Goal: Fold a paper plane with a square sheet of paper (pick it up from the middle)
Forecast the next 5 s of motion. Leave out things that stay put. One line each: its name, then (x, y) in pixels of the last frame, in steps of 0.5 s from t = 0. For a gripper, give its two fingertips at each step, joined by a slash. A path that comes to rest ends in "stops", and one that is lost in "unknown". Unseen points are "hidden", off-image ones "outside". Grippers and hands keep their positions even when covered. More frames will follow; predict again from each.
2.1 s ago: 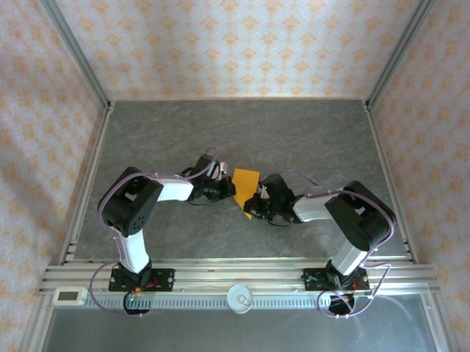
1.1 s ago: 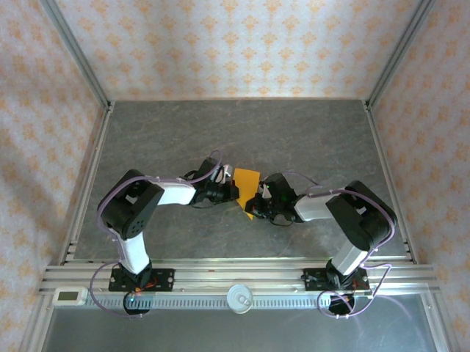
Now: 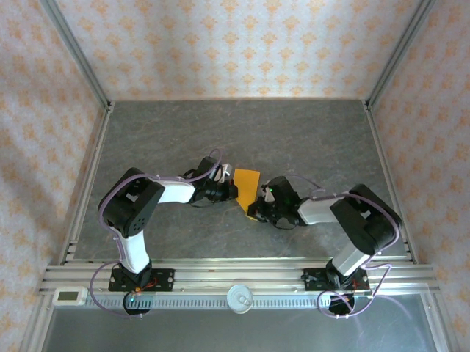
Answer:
robot's left gripper: (237, 194)/(237, 194) (237, 194)/(237, 194) (237, 194)/(237, 194) (241, 191)/(242, 191) (241, 201)/(241, 201) (229, 188)/(229, 188) (227, 184)/(227, 184) (228, 185)/(230, 184) (228, 187)/(236, 184) stops
robot's right gripper: (247, 214)/(247, 215) (249, 215)/(249, 215) (245, 210)/(245, 210) (245, 210)/(245, 210) (245, 210)/(245, 210) (245, 210)/(245, 210) (247, 213)/(247, 213) (254, 196)/(261, 197) stops

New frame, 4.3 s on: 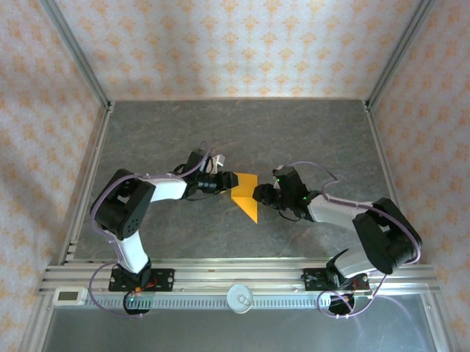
folded orange paper: (245, 194) (245, 194) (245, 194) (246, 194) (248, 194) (247, 193) (244, 190) (242, 187) stops
robot's left gripper: (232, 186)/(239, 183) (227, 187)/(236, 185) (230, 189)/(238, 187) (237, 189)/(243, 187) (240, 189)/(243, 188) (242, 187)/(244, 186) (238, 181)/(238, 181) (237, 178)/(240, 176) stops
robot's right gripper: (254, 194)/(262, 197) (255, 195)/(263, 198) (256, 195)/(264, 197) (260, 192)/(268, 195) (261, 191)/(269, 194) (267, 189)/(275, 192) (271, 191)/(276, 192) (250, 201)/(259, 196) (250, 207)/(258, 201) (251, 203)/(256, 199) (250, 201)/(255, 198)

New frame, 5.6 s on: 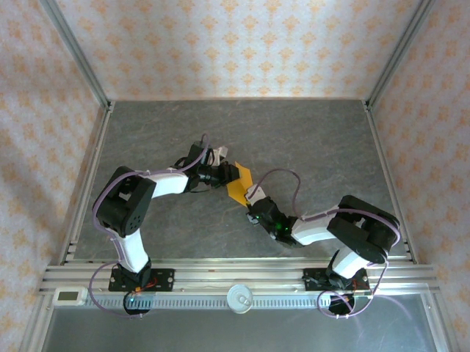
folded orange paper: (240, 186) (240, 186) (238, 187) (234, 190) (230, 192) stops
robot's left gripper: (239, 177)/(241, 176) (239, 177)/(241, 176) (235, 178)/(241, 175) (220, 170)/(229, 165) (221, 177)/(231, 172) (223, 181)/(232, 175) (224, 180)/(232, 175) (225, 180)/(232, 175) (225, 180)/(232, 176) (225, 180)/(232, 176) (221, 177)/(231, 171)
robot's right gripper: (251, 201)/(253, 199) (252, 201)/(253, 200) (251, 203)/(251, 202) (245, 203)/(245, 203) (244, 204)/(245, 203) (243, 205)/(245, 204) (244, 206)/(248, 202) (245, 203)/(247, 201) (244, 202)/(246, 200) (244, 202)/(245, 202) (243, 204)/(243, 204)

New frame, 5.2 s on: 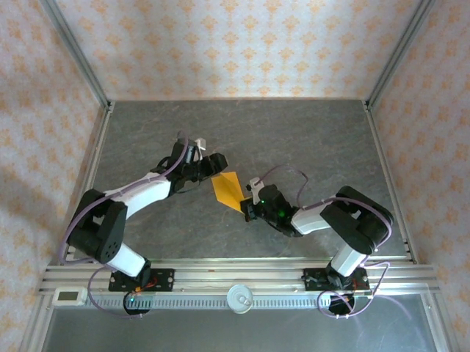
robot's left gripper: (215, 169)/(226, 163) (209, 172)/(220, 166) (217, 177)/(218, 176) (223, 178)/(223, 178) (227, 182)/(227, 182) (228, 185)/(228, 185) (229, 189)/(229, 189) stops
robot's right gripper: (241, 202)/(241, 202) (235, 205)/(235, 205) stops

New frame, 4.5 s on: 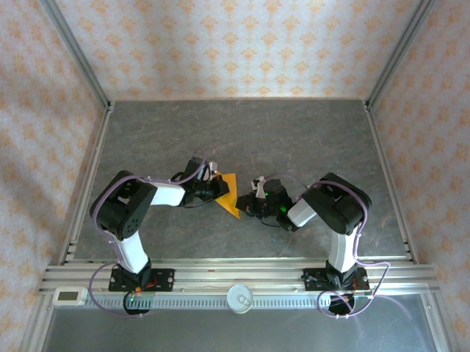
robot's right gripper: (233, 205)/(233, 205) (233, 205)/(233, 205) (234, 206)/(236, 207) (236, 211)/(236, 211) (237, 214)/(237, 214) (239, 217)/(239, 218) (238, 217)/(239, 218) (239, 218)/(240, 218) (239, 214)/(242, 215) (231, 201)/(231, 202) (231, 210)/(231, 210)

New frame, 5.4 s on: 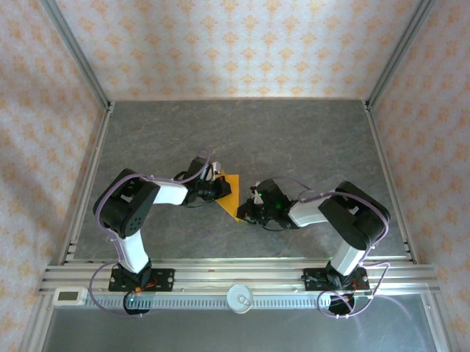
robot's left gripper: (230, 191)/(231, 191) (230, 191)/(231, 191) (230, 191)/(231, 191) (230, 191)/(231, 191) (231, 187)/(231, 187) (232, 193)/(232, 193) (232, 194)/(232, 194) (231, 193)/(232, 193) (230, 191)/(230, 191) (226, 183)/(226, 183) (222, 177)/(222, 177)
robot's right gripper: (236, 216)/(236, 216) (240, 224)/(240, 224) (230, 206)/(230, 206) (231, 205)/(231, 205) (236, 211)/(236, 211) (235, 211)/(236, 211) (235, 210)/(235, 210) (230, 204)/(230, 204) stops

